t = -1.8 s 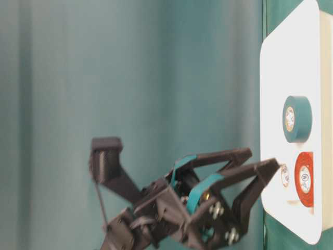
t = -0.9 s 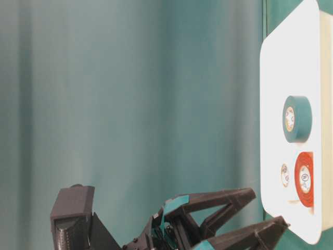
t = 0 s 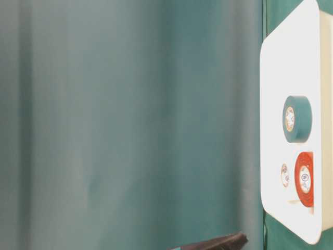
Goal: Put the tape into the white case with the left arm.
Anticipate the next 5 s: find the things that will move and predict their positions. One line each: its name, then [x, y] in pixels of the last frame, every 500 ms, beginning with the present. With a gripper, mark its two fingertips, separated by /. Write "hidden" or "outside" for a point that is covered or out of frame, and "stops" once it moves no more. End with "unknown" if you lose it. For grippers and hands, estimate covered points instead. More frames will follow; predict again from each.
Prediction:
yellow tape roll: hidden hidden hidden hidden hidden hidden hidden [316, 202] [278, 134] [281, 107] [284, 80]
robot's left gripper: [240, 236]/outside [249, 237]/outside [286, 214]/outside [322, 196]/outside outside outside outside [297, 178]/[309, 189] [259, 123]/[268, 128] [249, 90]/[257, 90] [249, 81]/[257, 80]

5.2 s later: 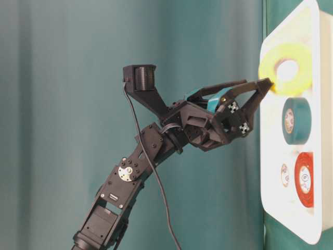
yellow tape roll: [286, 69] [293, 64] [299, 64] [301, 66] stops
robot's left gripper: [241, 81]/[266, 80] [241, 77]/[271, 77] [231, 87]/[260, 89] [211, 129]/[238, 138] [204, 198]/[222, 217] [199, 236]/outside [200, 237]/outside [209, 211]/[228, 248] [241, 118]/[272, 133] [283, 28]/[331, 17] outside

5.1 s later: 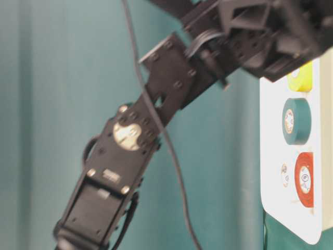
blue tape roll: hidden hidden hidden hidden hidden hidden [273, 22] [269, 78] [276, 126] [277, 125] [311, 118]
robot's left gripper: outside outside outside outside outside outside outside [252, 78]/[259, 78] [271, 124]/[278, 123] [270, 122]/[277, 122] [262, 123]/[290, 121]

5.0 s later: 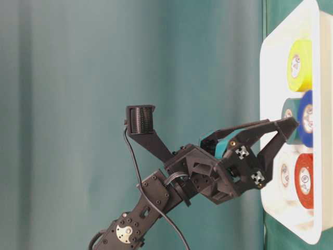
robot's left gripper: [262, 123]/[290, 121] [244, 138]/[269, 140] [214, 184]/[234, 200] [195, 228]/outside [188, 244]/outside [234, 240]/outside [268, 224]/outside outside outside outside outside

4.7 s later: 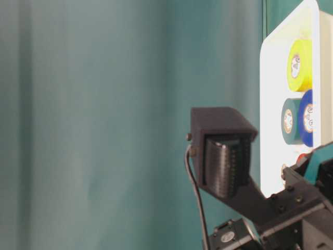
black tape roll: hidden hidden hidden [311, 123] [286, 78] [285, 66] [297, 55] [305, 52] stops
robot's left gripper: outside outside [325, 143]/outside [278, 100]/[289, 104] [267, 72]/[276, 72] [264, 58]/[273, 57] [258, 59]/[284, 58] [242, 66]/[274, 66] [214, 109]/[243, 118] [191, 171]/[209, 187] [182, 211]/[196, 237]

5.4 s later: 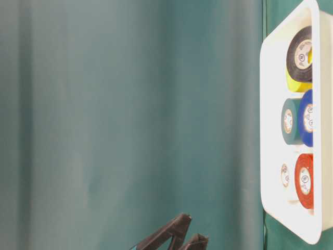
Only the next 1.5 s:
robot's left gripper: [183, 218]/[198, 245] [168, 238]/outside outside outside

